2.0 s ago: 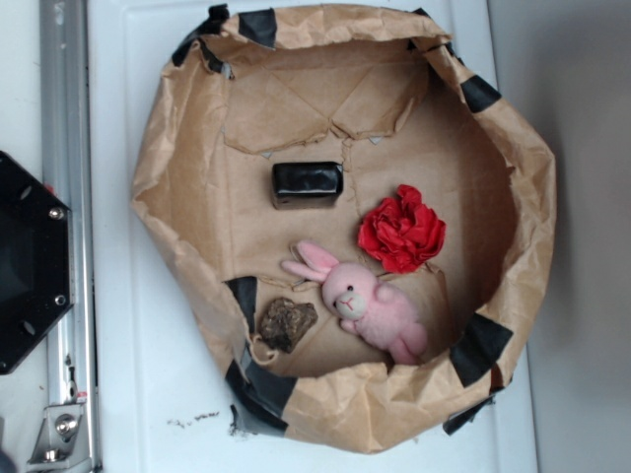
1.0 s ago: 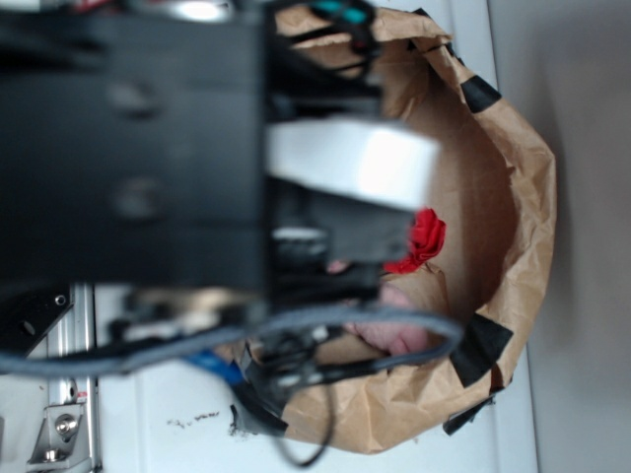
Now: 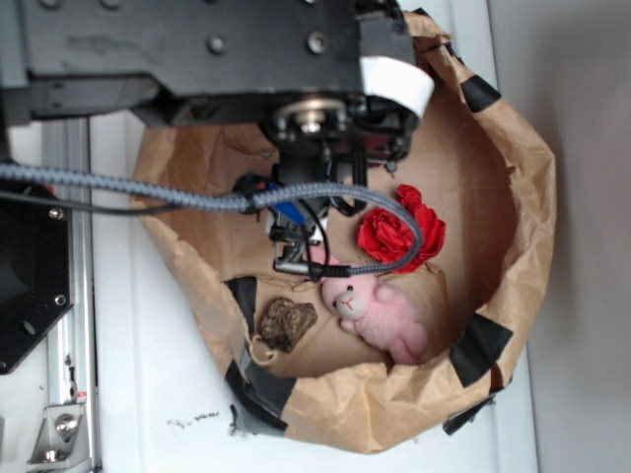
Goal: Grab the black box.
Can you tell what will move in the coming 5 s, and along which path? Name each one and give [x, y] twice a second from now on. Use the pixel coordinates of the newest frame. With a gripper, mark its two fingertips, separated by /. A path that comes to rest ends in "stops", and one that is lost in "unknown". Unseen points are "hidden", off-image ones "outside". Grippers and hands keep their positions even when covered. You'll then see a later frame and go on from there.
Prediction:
black box: [308, 184] [306, 183] [304, 181] [299, 178] [281, 169] [282, 169] [281, 168] [282, 167] [285, 171] [288, 176] [292, 181]
robot gripper: [301, 239]/[306, 143] [313, 240]/[316, 148] [325, 241]/[326, 154] [327, 236]/[330, 165] [315, 225]/[321, 163] [309, 203]/[316, 146] [299, 202]/[295, 133] [291, 206]/[275, 125] [294, 214]/[275, 134] [297, 221]/[276, 143] [301, 229]/[276, 152]

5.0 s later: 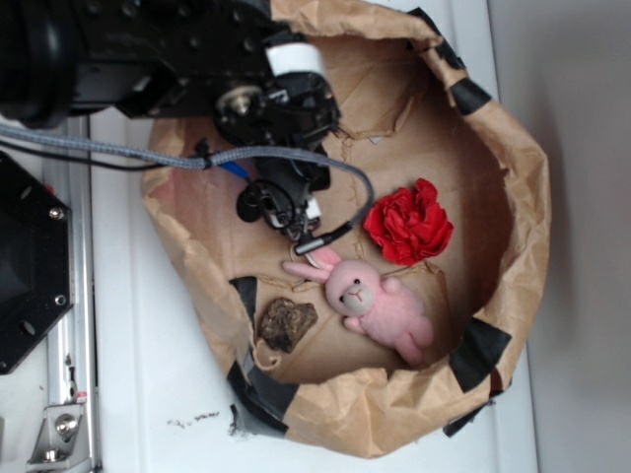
black box: [292, 181] [289, 181] [295, 178] [287, 173] [284, 170] [286, 184] [288, 190] [290, 194] [291, 198] stops
robot gripper: [301, 229]/[276, 152] [296, 236]/[278, 153] [303, 232]/[284, 153] [306, 217]/[289, 147] [314, 199]/[300, 144] [320, 194]/[309, 147] [318, 208]/[307, 152] [314, 226]/[303, 156] [310, 245]/[299, 161] [307, 252]/[298, 163] [305, 252]/[299, 165]

